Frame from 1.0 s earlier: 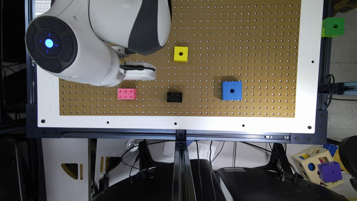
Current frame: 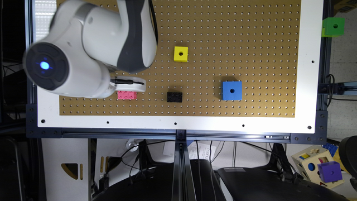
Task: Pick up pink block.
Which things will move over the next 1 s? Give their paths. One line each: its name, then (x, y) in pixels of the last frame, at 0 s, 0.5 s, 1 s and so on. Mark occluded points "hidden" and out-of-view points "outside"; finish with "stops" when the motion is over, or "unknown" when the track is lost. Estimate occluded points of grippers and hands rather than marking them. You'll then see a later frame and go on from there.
gripper: (121, 87) (125, 90) (127, 98)

